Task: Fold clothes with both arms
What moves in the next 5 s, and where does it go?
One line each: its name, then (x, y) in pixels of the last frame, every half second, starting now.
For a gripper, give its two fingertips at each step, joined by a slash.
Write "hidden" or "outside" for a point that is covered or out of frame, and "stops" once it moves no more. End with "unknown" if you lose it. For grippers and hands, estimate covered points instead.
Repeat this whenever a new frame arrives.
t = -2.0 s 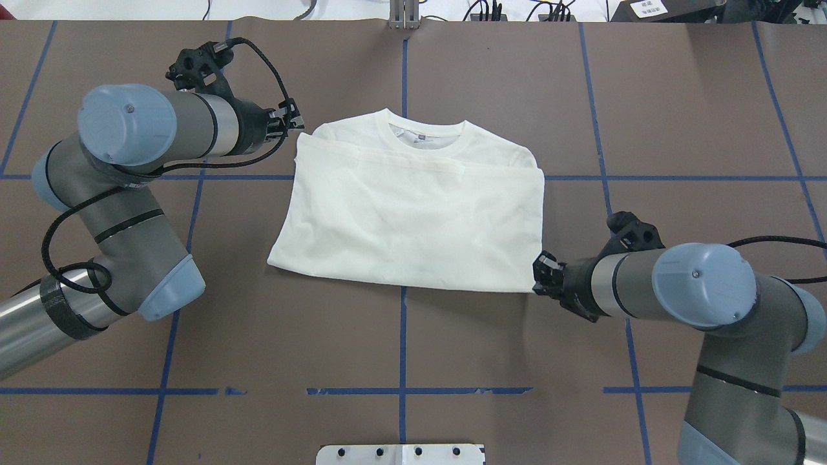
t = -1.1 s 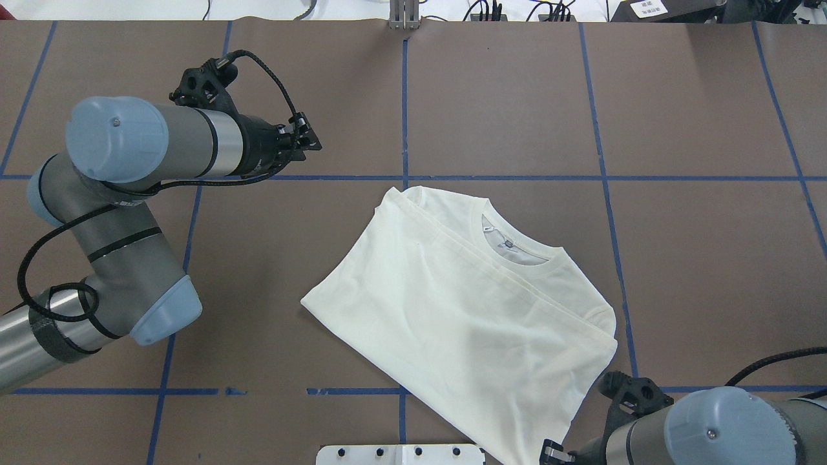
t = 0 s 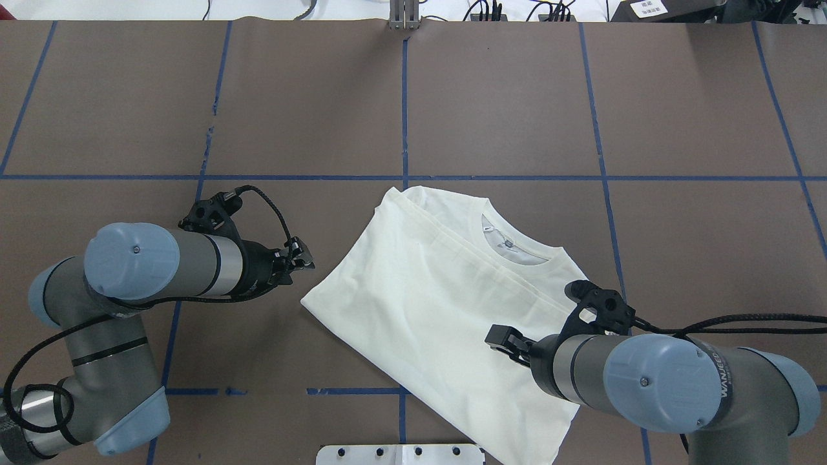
white T-shirt: (469, 319) (469, 319) (469, 318) (469, 316) (445, 292) (418, 253) (417, 243) stops
robot's left gripper: (293, 277)/(313, 263) (299, 298)/(320, 286) (303, 303)/(320, 293) (311, 299)/(312, 298) (299, 227)/(300, 226) (334, 122)/(335, 121) (357, 102)/(363, 98) (347, 110)/(359, 103) (343, 116)/(355, 109) (335, 121)/(347, 113) (335, 122)/(347, 114)
robot's right gripper: (497, 347)/(546, 376) (491, 333)/(540, 361) (483, 326)/(531, 354) (481, 324)/(530, 352) (478, 319)/(525, 348) (467, 309)/(514, 338) (454, 304)/(500, 333) (440, 300)/(481, 333) (451, 312)/(483, 341) (461, 324)/(494, 352) (461, 334)/(492, 361)

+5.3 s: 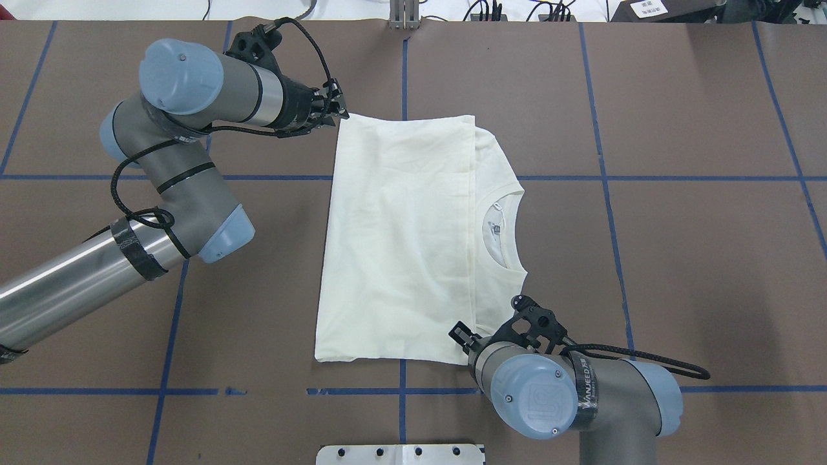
robot's right gripper: (463, 337)/(491, 362) (464, 340)/(492, 364) (466, 343)/(491, 365) (469, 347)/(487, 363) (474, 355)/(474, 355) (476, 354)/(476, 354) (467, 344)/(486, 362) stops

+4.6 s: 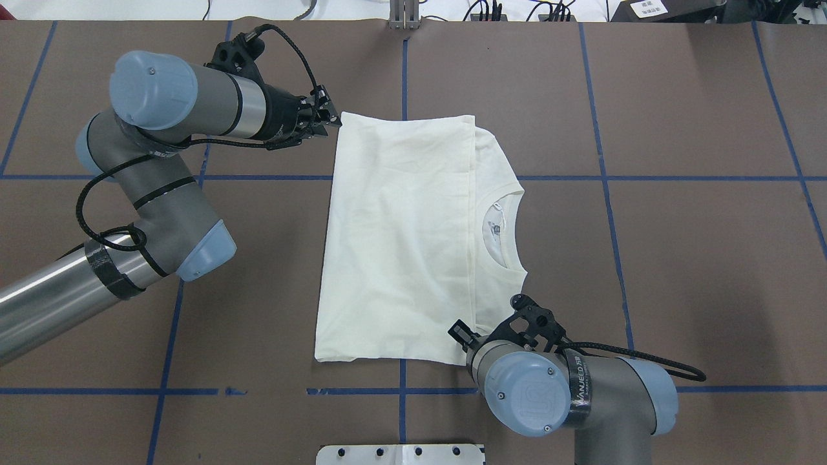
robot's left gripper: (327, 131)/(340, 121) (323, 133)/(336, 123) (321, 134)/(334, 125) (316, 138)/(329, 128) (326, 160)/(339, 149) (325, 262)/(339, 248) (313, 328)/(329, 313) (313, 354)/(329, 340) (320, 365)/(331, 355) (329, 364)/(329, 364) (326, 364)/(327, 363)
robot's right gripper: (464, 337)/(490, 361) (463, 341)/(489, 364) (464, 345)/(485, 364) (473, 357)/(473, 357) (474, 352)/(474, 353) (476, 351)/(476, 351) (477, 350)/(478, 351) (478, 351)/(478, 351) (478, 351)/(478, 352) (481, 354)/(482, 354) (479, 359)/(480, 360)

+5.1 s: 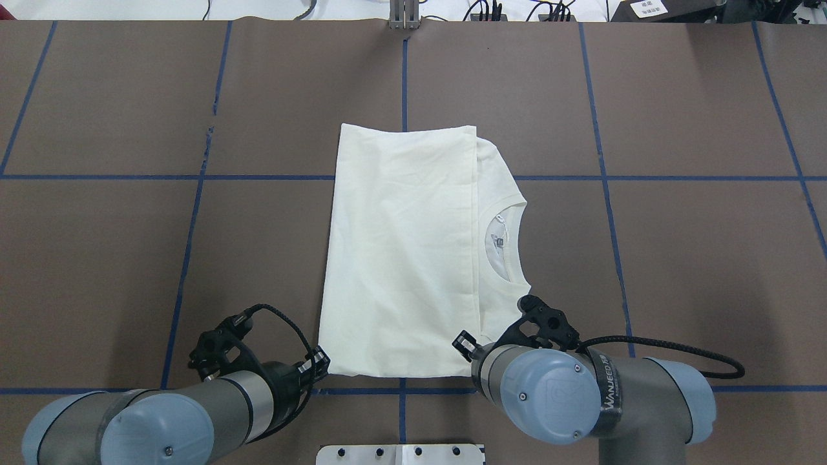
white T-shirt: (419, 253) (414, 277) (412, 267) (413, 243) (413, 235) (413, 227) (411, 224) (409, 217) (409, 212) (412, 210) (414, 207)
robot's left gripper: (325, 370)/(325, 369) (333, 413)/(333, 413) (330, 350)/(331, 350) (326, 274)/(327, 273) (317, 213)/(318, 213) (317, 186)/(318, 185) (319, 182)/(320, 182) (322, 169)/(323, 168) (320, 155)/(331, 149) (308, 168)/(308, 168) (311, 184)/(311, 184)
robot's right gripper: (478, 363)/(479, 363) (477, 388)/(478, 389) (479, 326)/(480, 327) (473, 244)/(474, 245) (458, 195)/(458, 196) (451, 175)/(452, 175) (446, 172)/(446, 173) (448, 165)/(449, 165) (450, 163)/(450, 163) (455, 159)/(456, 160) (460, 159)/(460, 159)

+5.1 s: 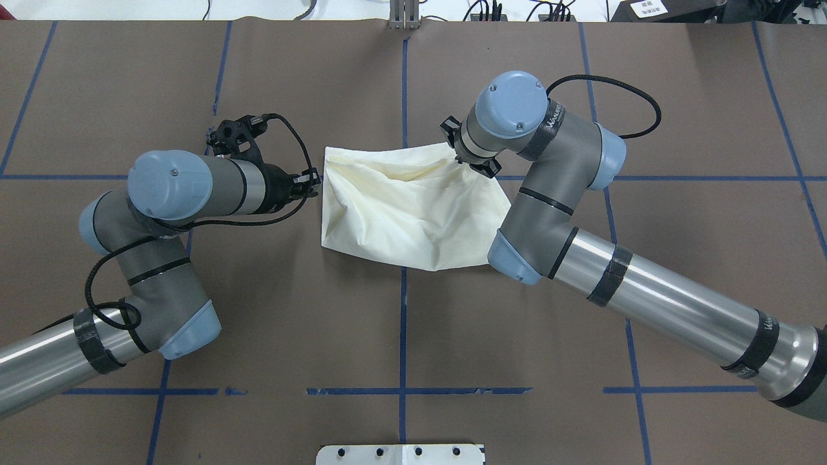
robot's left gripper: (316, 190)/(316, 190) (331, 204)/(332, 204) (348, 224)/(348, 224) (349, 251)/(349, 251) (338, 265)/(338, 265) (327, 274)/(328, 274) (354, 258)/(354, 258) (360, 248)/(361, 248) (350, 241)/(350, 241) (345, 243)/(345, 243) (344, 246)/(344, 246)

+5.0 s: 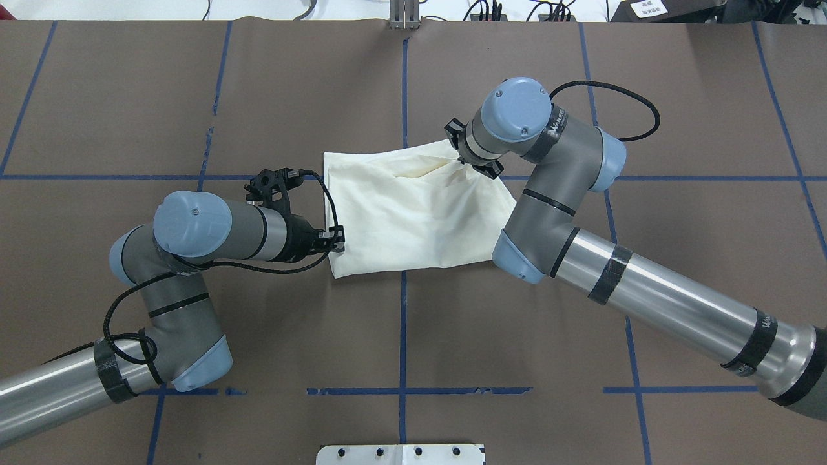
robot's left gripper: (344, 246)/(344, 246) (335, 236)/(335, 236) (279, 220)/(279, 220) (164, 191)/(168, 191) outside outside outside outside outside outside outside
robot's right gripper: (463, 159)/(463, 160) (459, 145)/(476, 161) (523, 124)/(559, 151) (648, 119)/(691, 139) (800, 126)/outside outside outside outside outside outside outside

